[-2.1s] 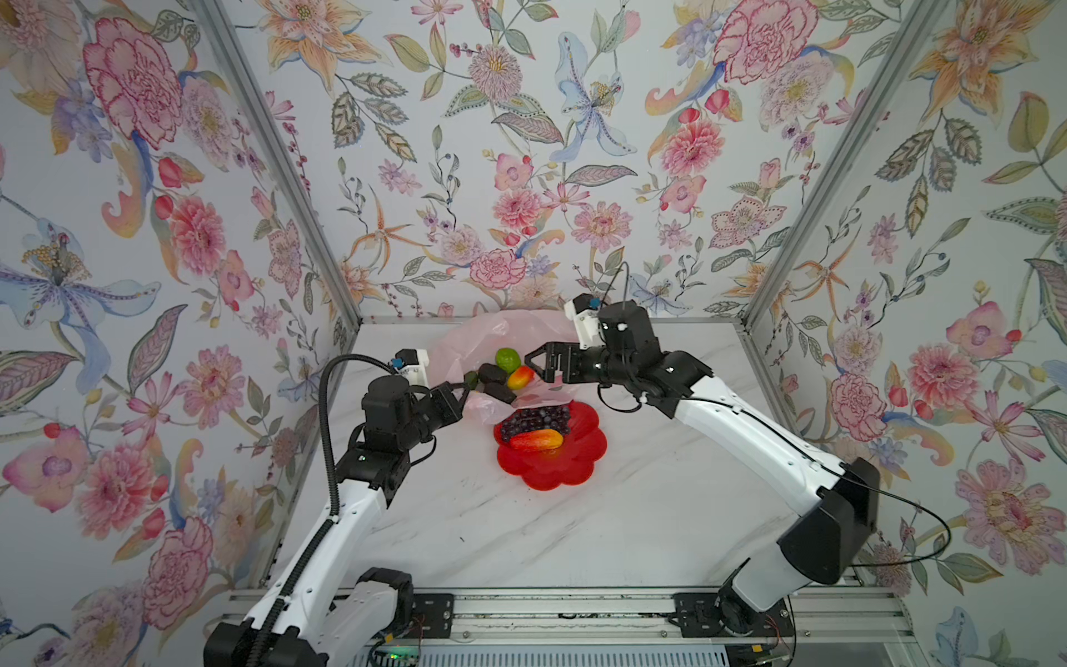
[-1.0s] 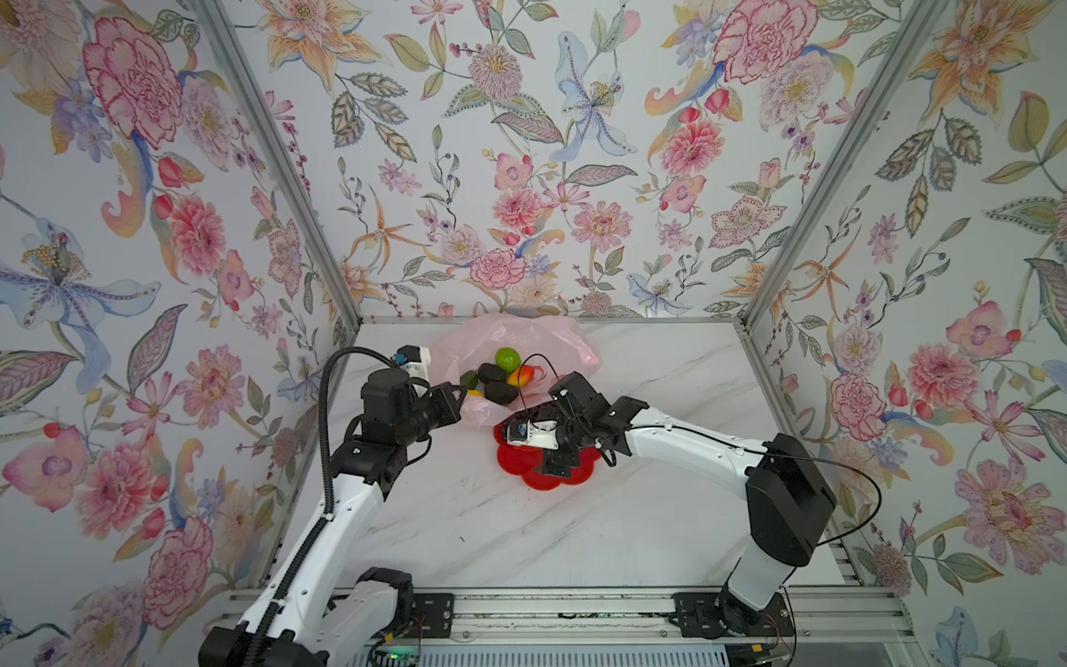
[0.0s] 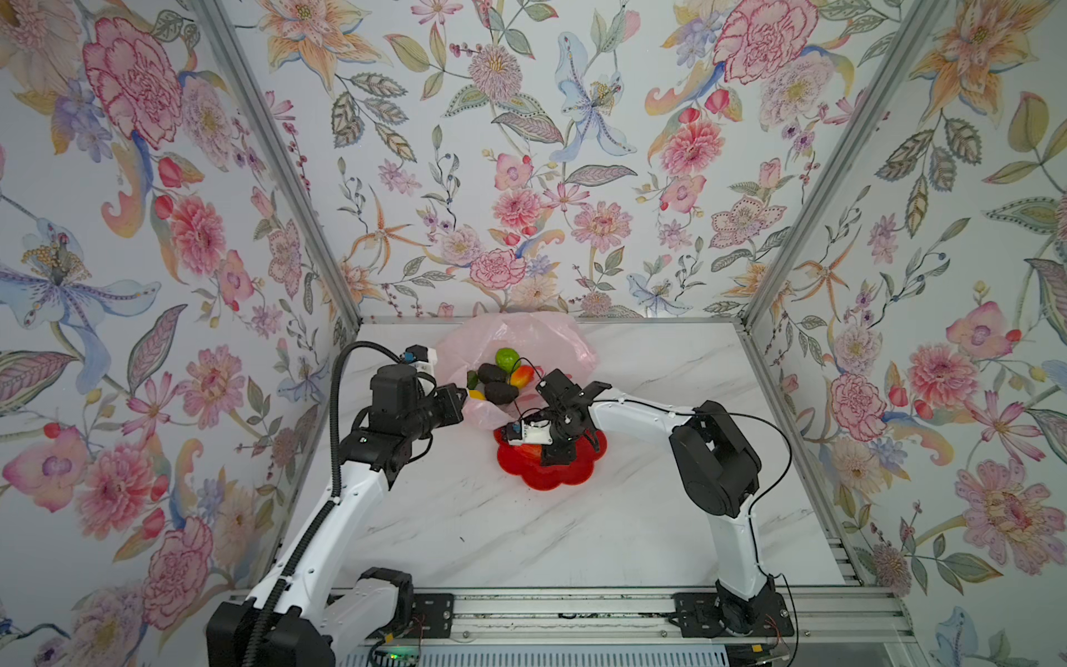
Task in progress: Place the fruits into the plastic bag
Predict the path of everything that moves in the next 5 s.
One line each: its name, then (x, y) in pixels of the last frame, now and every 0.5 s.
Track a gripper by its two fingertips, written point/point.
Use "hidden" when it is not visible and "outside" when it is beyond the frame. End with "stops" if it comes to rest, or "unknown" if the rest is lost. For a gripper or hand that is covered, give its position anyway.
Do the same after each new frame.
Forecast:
long red-yellow mango: (537, 442) (537, 442) (540, 439) (567, 377) (584, 339) (574, 324) (548, 331) (520, 350) (504, 362) (498, 368) (496, 369)
robot's right gripper: (543, 465)/(542, 443) (543, 462)/(543, 449) (543, 448)/(545, 434) (561, 389)/(569, 377) (575, 347)/(584, 342) (578, 310)/(582, 315) (542, 329)/(545, 340) (499, 377)/(506, 388) (484, 354)/(490, 365) (495, 360)/(501, 371) (490, 353)/(499, 368)

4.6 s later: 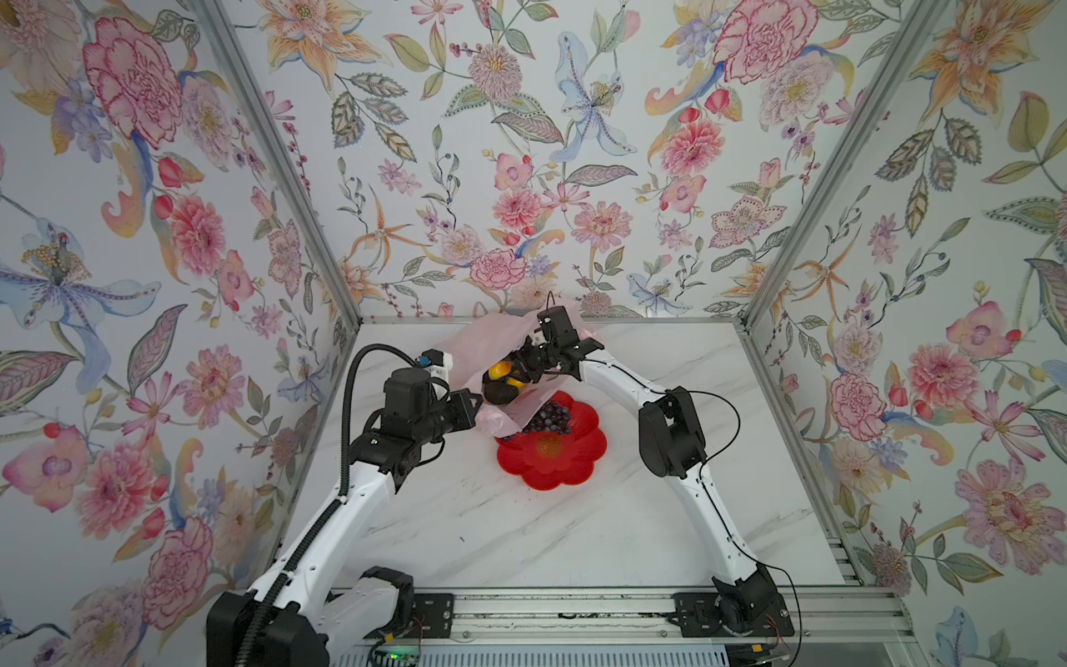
long red-yellow mango: (499, 369) (496, 369) (493, 370) (487, 369) (481, 370) (479, 369) (477, 368) stops
robot's left gripper: (482, 399)/(482, 399) (485, 399)/(485, 399) (485, 399)/(486, 399) (487, 398)/(487, 398) (488, 398)/(488, 398) (488, 398)/(489, 398) (488, 388)/(488, 388) (477, 362)/(477, 362) (468, 362)/(468, 362) (467, 367)/(467, 367) (467, 372)/(467, 372)
robot's right gripper: (494, 358)/(502, 371) (489, 352)/(498, 366) (488, 351)/(497, 365) (477, 354)/(487, 368) (485, 366)/(498, 376) (512, 399)/(542, 388) (536, 444)/(555, 402) (535, 472)/(534, 425) (529, 444)/(528, 406) (532, 443)/(531, 412) (533, 447)/(533, 430)

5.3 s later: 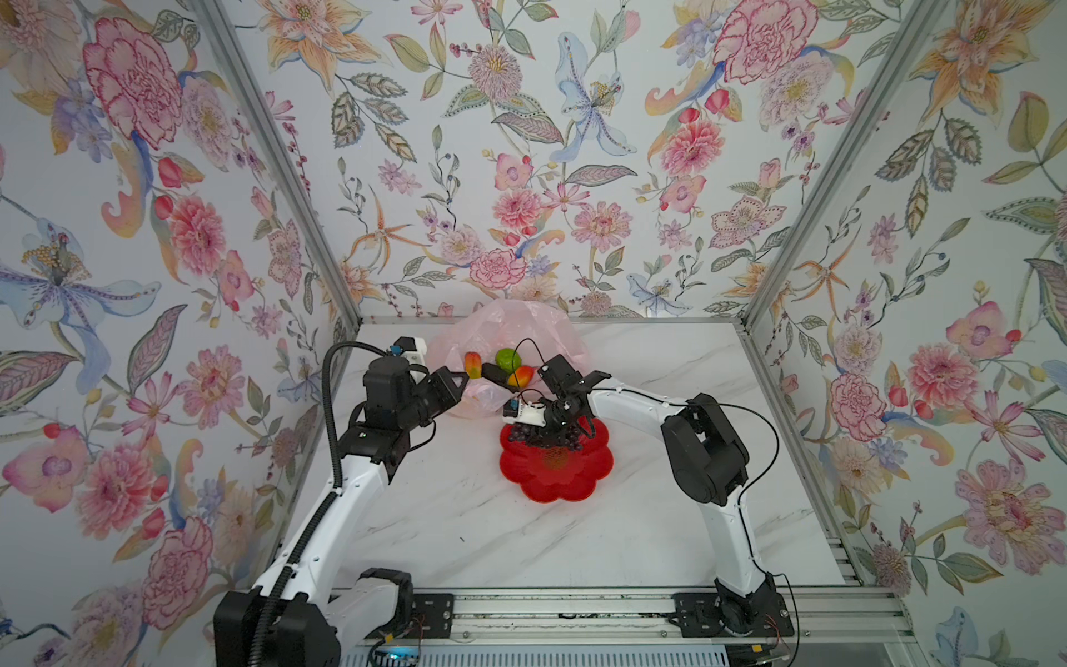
purple grape bunch: (547, 434) (549, 429) (549, 387) (537, 335) (530, 336) (525, 352) (521, 367) (531, 366) (545, 362) stops
robot's right gripper: (527, 445)/(528, 435) (529, 429)/(531, 422) (533, 385)/(536, 378) (520, 313)/(523, 306) (492, 326)/(495, 318) (486, 366)/(486, 357) (493, 368)/(493, 359) (504, 358)/(506, 350) (522, 348)/(526, 342) (535, 353)/(541, 345) (533, 358)/(550, 340)

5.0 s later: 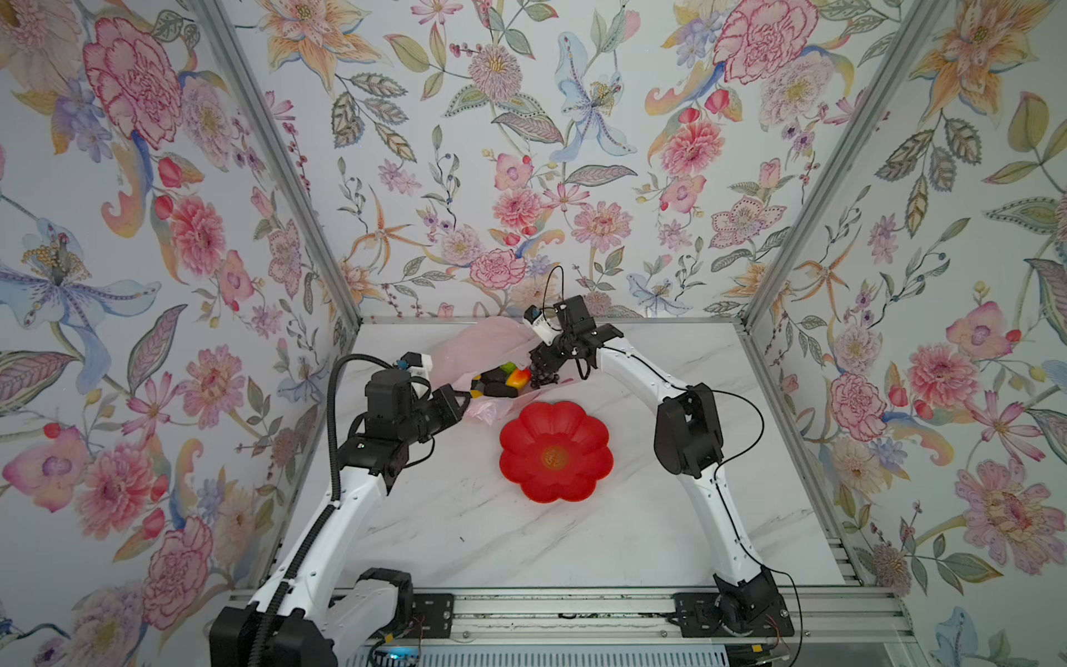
purple grape bunch: (544, 367) (538, 368) (535, 367) (545, 335) (535, 355) (530, 354) stops
robot's right gripper: (533, 358)/(550, 340) (523, 356)/(547, 340) (525, 346)/(546, 343) (535, 313)/(557, 327) (521, 345)/(541, 370) (513, 336)/(520, 372) (501, 322)/(516, 355) (504, 339)/(527, 367) (507, 346)/(541, 358) (539, 341)/(580, 329) (612, 351)/(644, 360)

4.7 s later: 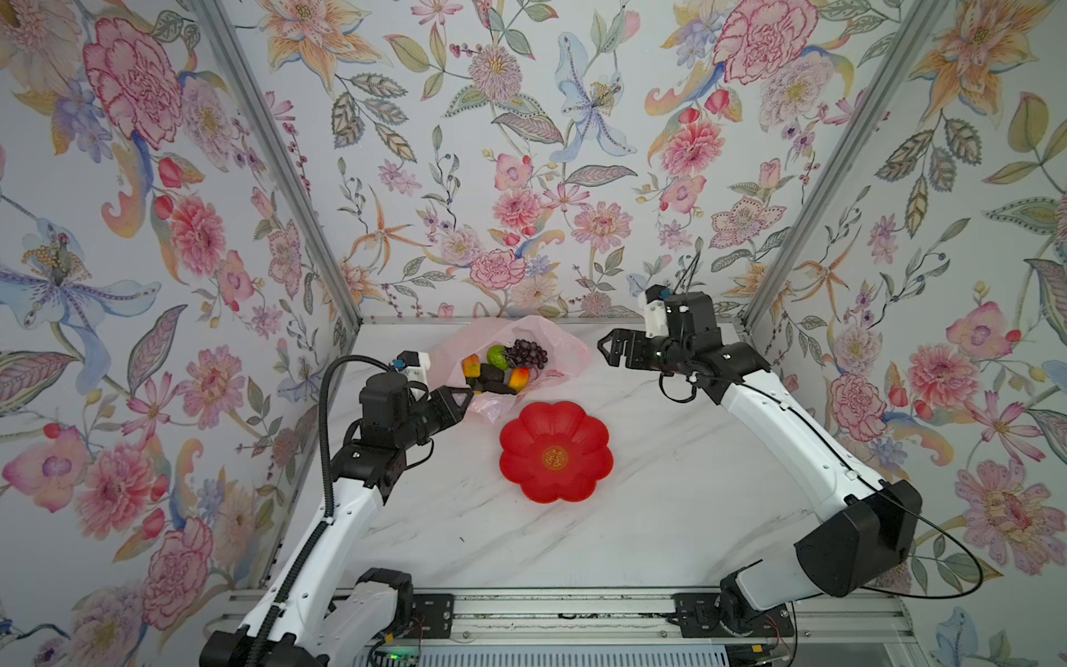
long red-yellow mango: (470, 367) (470, 367) (470, 367) (471, 367) (471, 367) (472, 366) (488, 360) (517, 361) (546, 362) (548, 361) (522, 379)
purple grape bunch: (525, 354) (525, 354) (525, 354) (525, 354) (523, 351) (522, 347) (539, 353) (560, 363) (582, 373) (589, 378) (592, 385)
pink plastic bag: (507, 364) (507, 364) (507, 364) (507, 362) (509, 350) (513, 323) (528, 321) (546, 336) (564, 352) (574, 359) (574, 371)
round green fruit: (499, 357) (499, 357) (499, 357) (499, 357) (499, 357) hidden hidden hidden (587, 364) stops
small red-yellow mango: (518, 379) (518, 379) (518, 379) (518, 379) (516, 377) (514, 370) (535, 368) (552, 378) (569, 388) (575, 395) (576, 394)
dark avocado: (493, 380) (493, 380) (493, 380) (493, 380) (493, 379) hidden hidden hidden (547, 372) (546, 375) (553, 384)
robot's left gripper: (468, 394)/(473, 392) (469, 395)/(474, 393) (470, 396)/(475, 394) (469, 396)/(474, 393) (472, 372)/(476, 369) (465, 238)/(469, 236) (502, 229)/(505, 227) (554, 282)/(557, 280) (550, 315)/(571, 307) (504, 311)/(547, 308) (465, 329)/(514, 330)
robot's right gripper: (598, 345)/(635, 348) (599, 354)/(626, 361) (567, 348)/(591, 348) (559, 354)/(574, 352) (570, 309)/(571, 309) (563, 225)/(564, 225) (571, 225)/(571, 225) (603, 275)/(603, 275) (585, 293)/(612, 293) (620, 308)/(658, 314) (645, 345)/(689, 355)

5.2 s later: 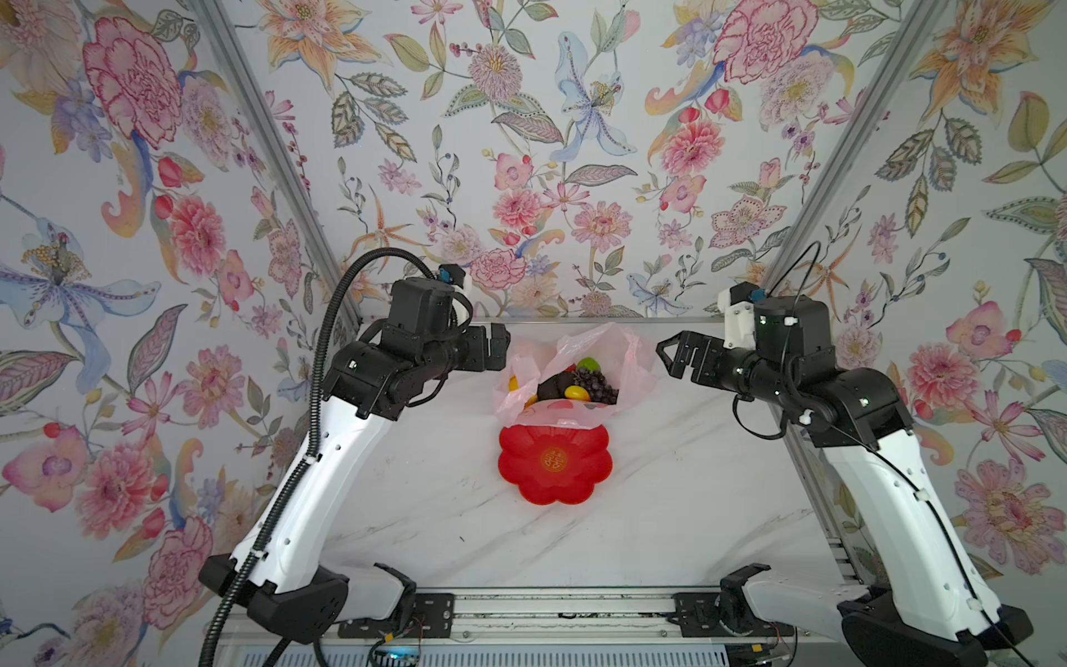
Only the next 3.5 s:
robot's left gripper: (458, 335)/(508, 337) (430, 354)/(481, 354) (388, 401)/(440, 397) (363, 423)/(414, 410) (358, 428)/(404, 411) (366, 422)/(409, 410) (381, 411)/(424, 408) (381, 406)/(425, 403)
robot's right gripper: (659, 347)/(703, 358) (708, 373)/(753, 381) (696, 404)/(747, 406) (712, 424)/(759, 434) (703, 424)/(745, 433) (691, 410)/(731, 414) (682, 409)/(723, 410) (680, 410)/(722, 411)

